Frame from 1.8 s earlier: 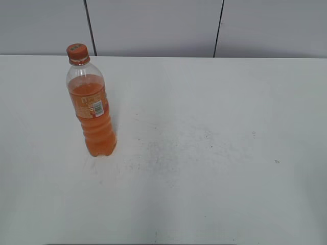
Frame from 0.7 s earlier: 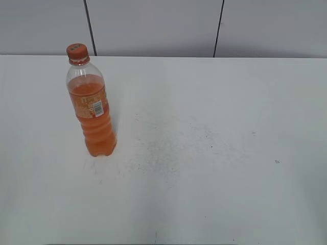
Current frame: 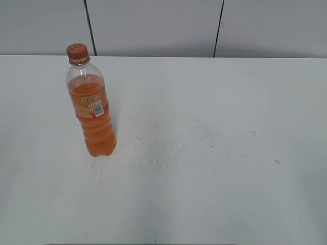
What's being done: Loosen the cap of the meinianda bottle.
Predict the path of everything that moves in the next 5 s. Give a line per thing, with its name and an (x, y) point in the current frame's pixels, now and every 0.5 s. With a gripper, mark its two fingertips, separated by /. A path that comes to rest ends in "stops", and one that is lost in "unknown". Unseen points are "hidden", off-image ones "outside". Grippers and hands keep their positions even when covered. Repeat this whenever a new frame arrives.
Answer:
robot's left gripper: outside outside outside outside outside outside outside/(2, 68) (5, 73)/(38, 90) (37, 110)/(54, 129) (53, 110)/(61, 128) (80, 111)/(85, 129)

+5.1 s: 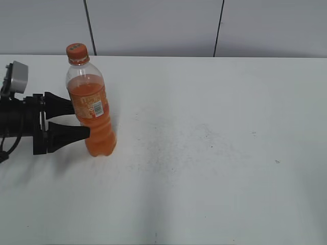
orange soda bottle: (92, 104) (92, 104) (93, 104) (116, 101) (150, 92) (162, 97) (162, 100) stops
orange bottle cap: (77, 52) (77, 52) (81, 49) (109, 46) (146, 39) (159, 46) (160, 50) stops
robot's left gripper: (85, 110)/(89, 127) (107, 109)/(110, 126) (113, 114)/(116, 127) (128, 117)/(130, 129) (174, 95)/(178, 109) (179, 109)/(183, 122) stops

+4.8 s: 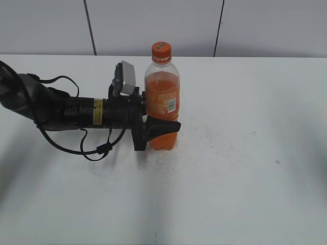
robot's right gripper: outside outside outside (259, 16)/(287, 24) (187, 23)/(216, 32) (158, 38)/(186, 43) (148, 46)/(176, 50) (149, 48)/(174, 51) (149, 48)/(173, 52) (148, 47)/(171, 51) (148, 51)/(170, 54)

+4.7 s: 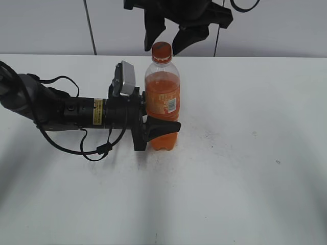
orange bottle cap: (161, 50) (161, 50) (161, 50) (161, 51) (161, 51) (161, 52) (161, 52) (160, 52) (170, 39) (205, 55) (253, 93)
robot's right gripper: (148, 47)/(171, 51) (149, 52)/(171, 55) (152, 54)/(167, 53) (155, 58)/(164, 49) (162, 64)/(164, 52) (162, 66)/(159, 52) (161, 66)/(158, 53) (160, 64)/(156, 50) (164, 48)/(163, 34) (205, 34)/(213, 25) (265, 73)/(276, 72)

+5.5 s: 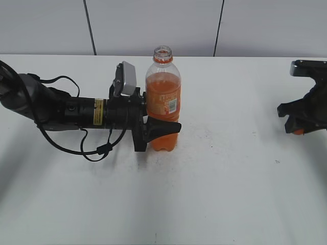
orange bottle cap: (299, 130) (294, 146) (288, 148) stops
robot's left gripper: (180, 110)/(183, 123) (180, 110)/(183, 123) (180, 110)/(183, 123) (180, 110)/(183, 123) (180, 109)/(184, 128) (181, 107)/(185, 128) (183, 81)/(187, 104) (182, 30)/(189, 57) outside (49, 4)/(78, 17) (31, 45)/(62, 49)
robot's right gripper: (288, 130)/(300, 130) (288, 148)/(300, 149) (282, 148)/(306, 149) (286, 119)/(311, 120) (287, 111)/(313, 113) (287, 111)/(313, 113) (286, 110)/(311, 113) (287, 109)/(312, 112) (296, 88)/(323, 91) (302, 90)/outside (314, 97)/outside

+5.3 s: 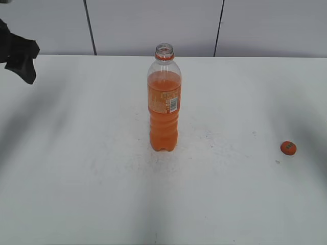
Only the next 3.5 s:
robot's left gripper: (3, 70)/(34, 72) outside/(14, 90) outside outside stops

